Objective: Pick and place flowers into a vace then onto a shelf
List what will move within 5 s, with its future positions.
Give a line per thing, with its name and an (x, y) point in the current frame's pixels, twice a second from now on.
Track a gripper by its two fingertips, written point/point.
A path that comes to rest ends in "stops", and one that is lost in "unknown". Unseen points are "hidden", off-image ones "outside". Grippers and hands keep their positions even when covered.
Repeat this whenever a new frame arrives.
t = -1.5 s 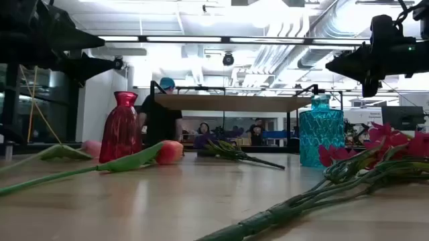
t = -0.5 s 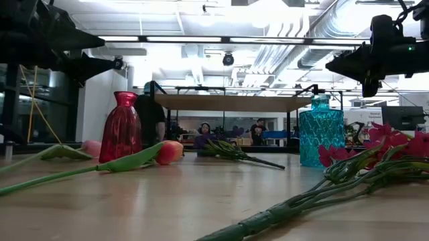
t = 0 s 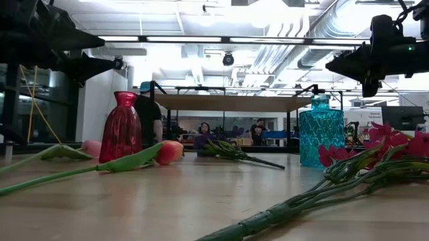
left gripper: (117, 64)/(105, 42) (117, 64)/(105, 42) (117, 64)/(105, 42) (118, 64)/(109, 44) (111, 13)/(94, 0) outside outside outside outside outside (107, 95)/(141, 93)
right gripper: (326, 66)/(328, 68) (326, 66)/(328, 68) (326, 66)/(328, 68) (326, 66)/(328, 68) (332, 35)/(334, 37) outside outside outside outside outside outside

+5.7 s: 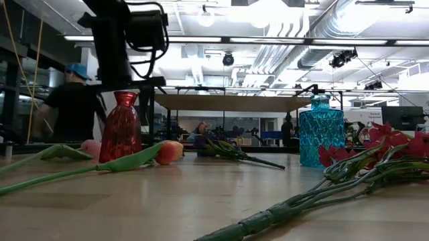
red glass vase: (121, 129) (121, 129) (121, 129) (121, 129) (121, 129) (115, 129) (106, 129) stops
yellow tulip: hidden hidden hidden hidden hidden hidden (131, 144) (128, 126) (136, 81) (143, 36) (138, 17)
left gripper: (109, 129)/(142, 126) (116, 147)/(150, 147) (118, 152)/(151, 152) (117, 152)/(151, 152) (114, 152)/(147, 152) (119, 149)/(140, 149) (127, 142)/(132, 142) (119, 122)/(124, 122) (131, 81)/(134, 80) (142, 40)/(145, 39) outside

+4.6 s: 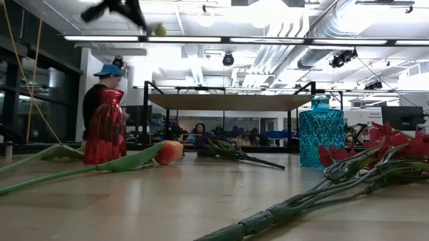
yellow tulip: (145, 23) (136, 15) (127, 6) (126, 19) (124, 33) (123, 44) (122, 53) (133, 63) stops
left gripper: (145, 29)/(147, 28) outside outside (131, 21)/(133, 19) (131, 28)/(133, 26) (131, 37)/(133, 35) (131, 45)/(133, 43) (129, 49)/(134, 46) (118, 52)/(126, 47) (101, 63)/(91, 58) (83, 76)/(51, 71)

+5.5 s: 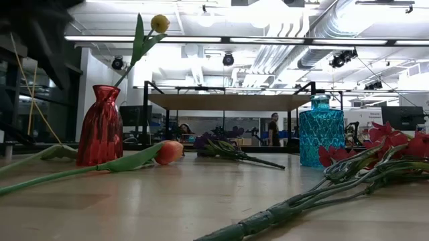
pink tulip: (54, 154) (54, 154) (54, 154) (54, 154) (54, 154) (52, 153) (56, 107) (68, 61) (100, 20) hidden (108, 1)
left gripper: (66, 90)/(10, 84) (75, 114)/(15, 114) (84, 138)/(19, 144) (76, 157)/(10, 163) (63, 171)/(0, 176) (28, 170)/(19, 171) (37, 116)/(29, 117) (59, 64)/(54, 65) outside outside outside

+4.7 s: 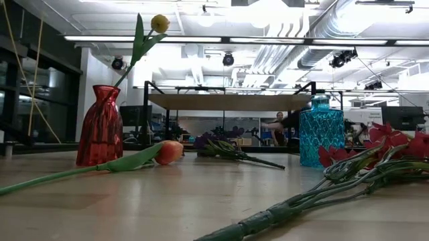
pink tulip: hidden (108, 1) (113, 9) (113, 22) (115, 32) (117, 42) (124, 57) stops
left gripper: outside outside outside outside outside (127, 42)/(129, 40) (121, 55)/(128, 50) (107, 54)/(115, 48) (75, 26)/(83, 17) outside outside

